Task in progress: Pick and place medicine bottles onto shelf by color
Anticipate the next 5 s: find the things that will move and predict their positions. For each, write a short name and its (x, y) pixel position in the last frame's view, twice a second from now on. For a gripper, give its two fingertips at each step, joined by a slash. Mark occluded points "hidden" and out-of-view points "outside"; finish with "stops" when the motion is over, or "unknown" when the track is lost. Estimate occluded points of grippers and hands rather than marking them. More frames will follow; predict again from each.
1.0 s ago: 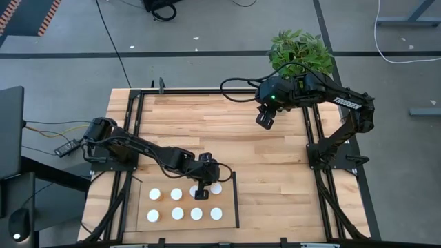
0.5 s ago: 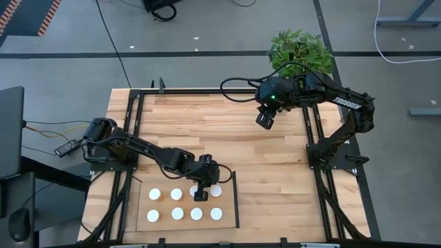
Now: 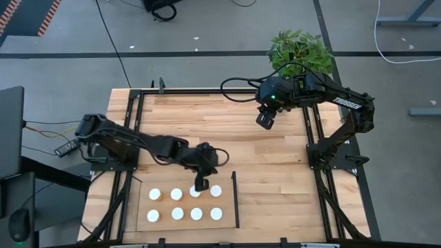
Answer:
robot's left gripper: (217, 173)/(217, 173) (197, 145)/(197, 145) (175, 138)/(175, 138) (171, 136)/(171, 136) (173, 137)/(173, 137) (171, 134)/(171, 134) stops
robot's right gripper: (258, 109)/(262, 102) (251, 109)/(254, 104) (258, 114)/(258, 114) (269, 120)/(269, 120) (267, 125)/(267, 125) (268, 127)/(268, 126) (267, 134)/(267, 134) stops

